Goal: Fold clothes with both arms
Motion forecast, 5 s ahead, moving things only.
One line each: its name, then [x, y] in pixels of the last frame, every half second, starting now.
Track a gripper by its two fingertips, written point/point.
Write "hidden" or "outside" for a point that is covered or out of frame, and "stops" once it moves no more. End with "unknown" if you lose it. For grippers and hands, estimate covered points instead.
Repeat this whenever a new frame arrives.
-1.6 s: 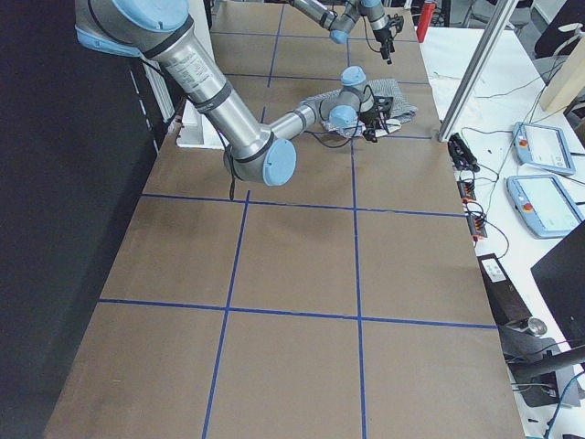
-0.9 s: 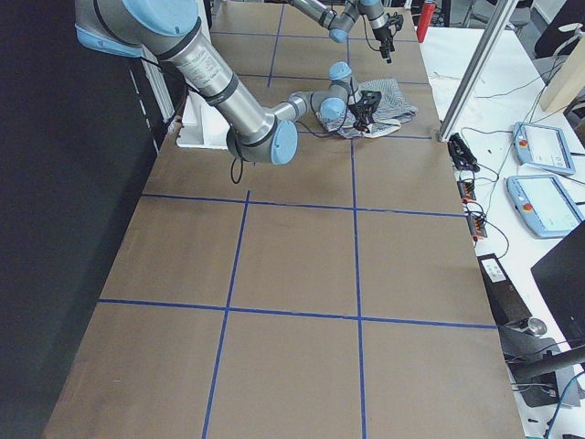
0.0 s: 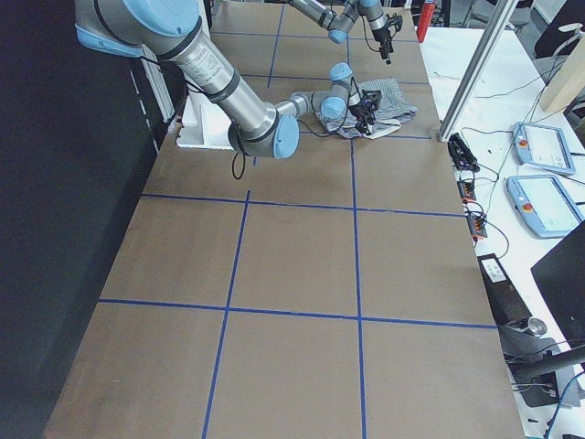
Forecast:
striped polo shirt: [367, 109] [367, 109] [367, 109] [367, 110] [366, 115] [364, 120] [361, 123] [357, 126] stops
robot's right gripper: [372, 126]/[369, 136] [371, 131]/[368, 141] [370, 132]/[369, 138] [370, 134]/[368, 138] [369, 135]/[369, 136] [355, 147]/[354, 148] [340, 157]/[340, 159] [338, 149]/[337, 161] [325, 135]/[326, 149] [306, 129]/[311, 137] [302, 133]/[307, 136]

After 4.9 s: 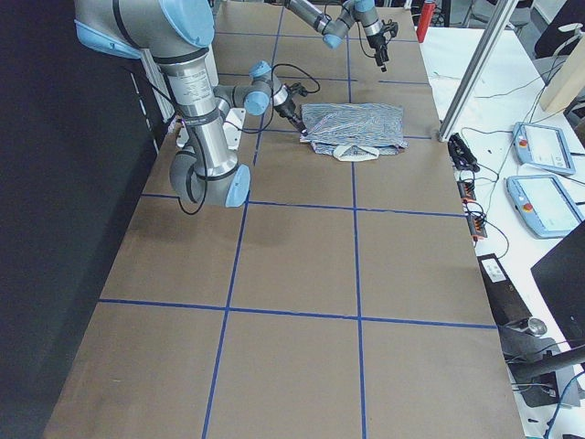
robot's right gripper: [302, 132]/[307, 136] [303, 134]/[307, 137] [302, 134]/[307, 136] [301, 134]/[306, 137] [301, 135]/[306, 138] [302, 136]/[306, 138] [304, 135]/[305, 136] [305, 141]/[305, 141] [292, 154]/[292, 154] [290, 140]/[293, 149] [313, 121]/[316, 133]

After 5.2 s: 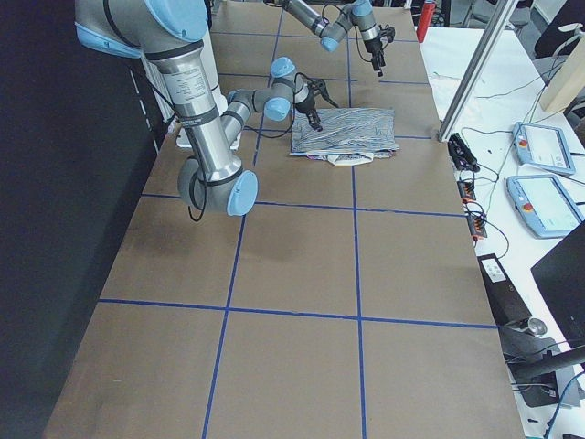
robot's right gripper: [317, 122]/[320, 131] [323, 132]/[325, 139] [335, 140]/[336, 147] [336, 142]/[337, 148] [334, 144]/[335, 147] [333, 145]/[334, 148] [334, 146]/[334, 146] [332, 148]/[332, 148] [329, 155]/[329, 155] [330, 149]/[332, 154] [340, 129]/[343, 145]

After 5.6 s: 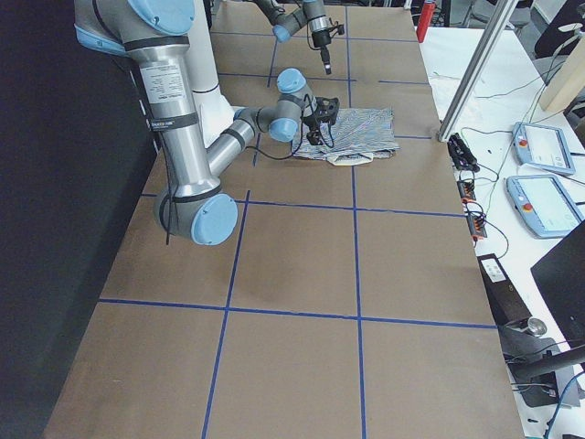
robot's left gripper: [333, 76]/[332, 77] [299, 91]/[303, 91] [297, 108]/[300, 109] [297, 110]/[300, 111] [296, 110]/[300, 112] stops
robot's right gripper: [327, 124]/[323, 143] [322, 134]/[315, 153] [321, 134]/[314, 154] [320, 135]/[313, 155] [319, 135]/[312, 155] [319, 135]/[312, 155] [318, 135]/[311, 155] [315, 135]/[308, 154] [305, 138]/[297, 153] [300, 141]/[292, 154] [305, 138]/[297, 150]

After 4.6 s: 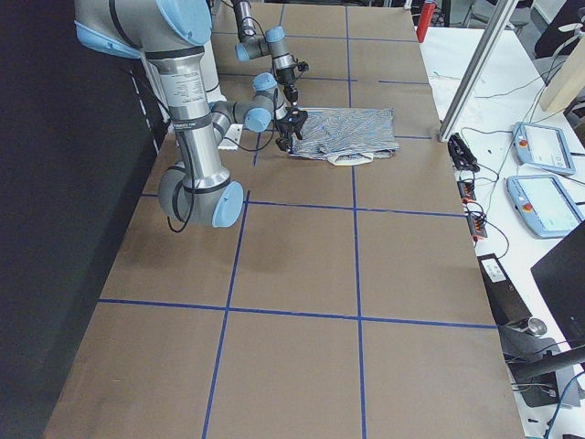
striped polo shirt: [345, 134] [345, 134] [345, 134] [345, 134] [345, 134] [345, 134] [344, 134] [341, 132] [338, 130] [334, 129] [328, 130]
robot's left gripper: [296, 112]/[296, 112] [296, 112]/[296, 112] [296, 112]/[296, 113] [296, 112]/[296, 113] [296, 113]/[296, 113] [296, 113]/[296, 113] [296, 113]/[296, 113] [296, 112]/[296, 113] [293, 98]/[293, 98] [281, 69]/[281, 69] [307, 77]/[308, 77]
robot's right gripper: [301, 141]/[292, 154] [306, 138]/[298, 150] [310, 140]/[302, 151] [309, 142]/[301, 153] [306, 143]/[298, 154] [304, 144]/[297, 154] [303, 146]/[298, 153] [302, 149]/[302, 149] [300, 133]/[300, 134] [283, 111]/[283, 112] [307, 116]/[307, 116]

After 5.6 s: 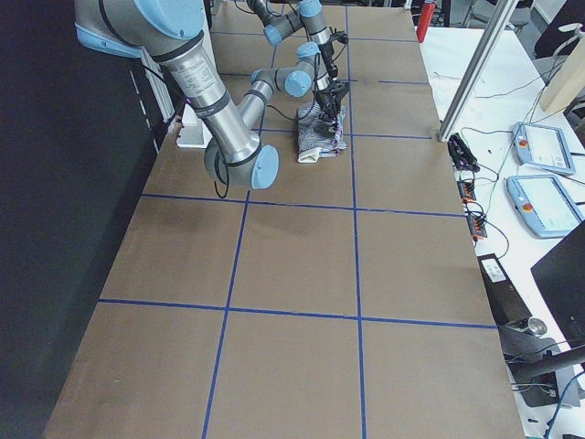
robot's left gripper: [335, 88]/[335, 88] [340, 100]/[340, 100] [341, 101]/[341, 101] [348, 81]/[349, 88] [349, 76]/[350, 84] [349, 76]/[349, 83] [349, 75]/[349, 82] [345, 80]/[346, 87] [328, 98]/[330, 108] [330, 104]/[331, 116] [350, 99]/[352, 111]
robot's right gripper: [337, 127]/[337, 128] [340, 135]/[340, 135] [341, 134]/[340, 136] [341, 120]/[336, 132] [325, 121]/[324, 134] [330, 129]/[330, 141] [356, 135]/[356, 146] [379, 124]/[379, 136] stops

